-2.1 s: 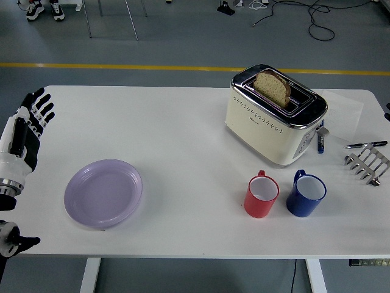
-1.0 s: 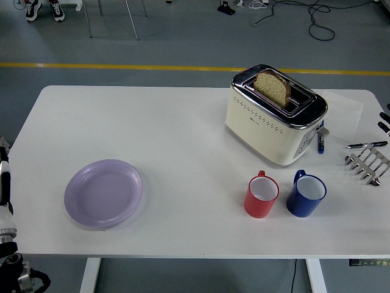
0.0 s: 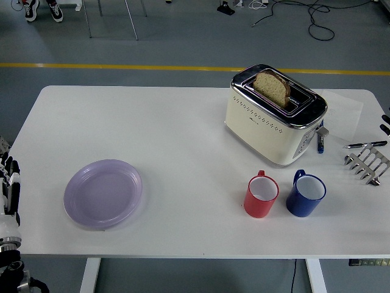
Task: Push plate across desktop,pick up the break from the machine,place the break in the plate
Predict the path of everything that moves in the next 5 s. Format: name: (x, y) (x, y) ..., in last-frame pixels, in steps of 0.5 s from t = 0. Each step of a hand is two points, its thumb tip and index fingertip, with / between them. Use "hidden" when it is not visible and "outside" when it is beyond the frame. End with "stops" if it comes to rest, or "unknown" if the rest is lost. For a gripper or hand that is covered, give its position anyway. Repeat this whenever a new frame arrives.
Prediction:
purple plate: (103, 193) (103, 193) (103, 193) (103, 193) (103, 193) (103, 193) (103, 193) (104, 193) (106, 194) (112, 196) (122, 196)
left robot hand: (15, 161)/(7, 153) (25, 161)/(16, 151) (27, 168)/(18, 158) (37, 170)/(30, 160) (53, 170)/(49, 161) (61, 170)/(58, 161) (66, 168)/(64, 160) (67, 167)/(65, 159) (70, 169)/(68, 160) (76, 172)/(74, 163) (84, 180)/(83, 170)
right robot hand: (389, 115)/(389, 108) (389, 114)/(389, 107) (389, 114)/(387, 108) (389, 115)/(387, 109) (389, 113)/(386, 107) (389, 111)/(386, 105) (389, 108)/(387, 102) (389, 108)/(386, 102) (389, 106)/(385, 100) stops

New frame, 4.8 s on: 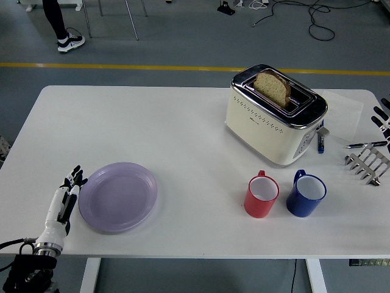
purple plate: (118, 197) (129, 195) (141, 190) (144, 189) (151, 187) stops
left robot hand: (80, 175)/(79, 166) (90, 186)/(90, 176) (98, 188)/(99, 177) (100, 184)/(101, 173) (104, 179)/(105, 168) (102, 176)/(104, 165) (98, 174)/(100, 163) (98, 170)/(100, 160) (104, 167)/(108, 158) (110, 166)/(115, 156) (104, 167)/(107, 157)
right robot hand: (389, 106)/(382, 100) (389, 107)/(384, 101) (389, 112)/(380, 106) (389, 113)/(377, 106) (389, 110)/(378, 104) (389, 109)/(377, 103) (388, 108)/(375, 102) (388, 107)/(375, 100) (386, 107)/(374, 100) (387, 106)/(374, 100) (383, 109)/(370, 103)

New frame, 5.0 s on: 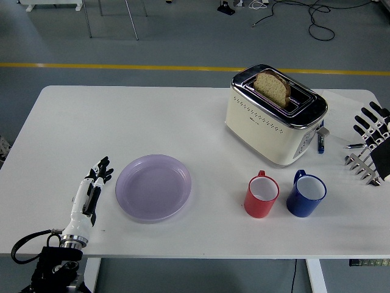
purple plate: (154, 187) (154, 187) (157, 188) (167, 189) (176, 190) (185, 192) (190, 192) stops
left robot hand: (104, 167)/(107, 157) (109, 174)/(112, 165) (115, 174)/(119, 165) (123, 171)/(127, 162) (131, 170)/(136, 161) (137, 169)/(144, 161) (140, 164)/(147, 154) (82, 146)/(85, 134) (55, 137)/(59, 124) (48, 133)/(52, 120) (49, 128)/(54, 114)
right robot hand: (383, 109)/(370, 103) (380, 116)/(368, 110) (380, 116)/(367, 110) (379, 113)/(366, 107) (377, 113)/(365, 107) (375, 113)/(362, 107) (373, 110)/(360, 104) (362, 78)/(352, 71) (322, 49)/(331, 29) (293, 54)/(303, 30) (280, 67)/(290, 48)

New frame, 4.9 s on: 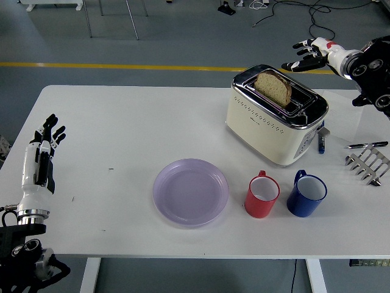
slice of bread: (271, 95) (271, 95) (271, 95) (271, 95) (271, 95) (271, 95) (271, 94) (270, 92) (266, 91) (261, 68) (234, 47)
left robot hand: (49, 128)/(54, 115) (50, 125)/(55, 112) (52, 125)/(57, 112) (55, 129)/(60, 116) (58, 133)/(64, 120) (60, 136)/(66, 123) (60, 136)/(66, 123) (60, 136)/(65, 123) (59, 139)/(64, 126) stops
right robot hand: (282, 66)/(293, 46) (272, 71)/(279, 53) (267, 75)/(274, 58) (268, 80)/(277, 65) (271, 86)/(281, 72) (273, 89)/(283, 75) (276, 86)/(282, 74) (274, 81)/(278, 69) (258, 80)/(262, 68) (255, 50)/(257, 38) (238, 23)/(242, 11)

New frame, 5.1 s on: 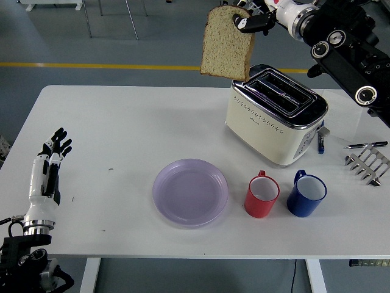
slice of bread: (227, 43) (189, 139) (195, 168) (192, 181) (190, 189) (190, 183) (191, 185) stops
left robot hand: (58, 141)/(62, 128) (56, 139)/(60, 127) (59, 139)/(63, 127) (61, 139)/(65, 127) (62, 139)/(66, 126) (65, 142)/(69, 129) (63, 140)/(67, 127) (60, 136)/(65, 123) (54, 126)/(58, 113) (57, 131)/(60, 118) (61, 127)/(64, 114)
right robot hand: (234, 18)/(238, 5) (190, 111)/(193, 100) (192, 143)/(194, 133) (187, 157)/(188, 147) (187, 167)/(187, 157) (192, 160)/(183, 150) (191, 151)/(183, 131) (179, 117)/(171, 92) (226, 15)/(202, 0) (384, 24)/(367, 0) outside

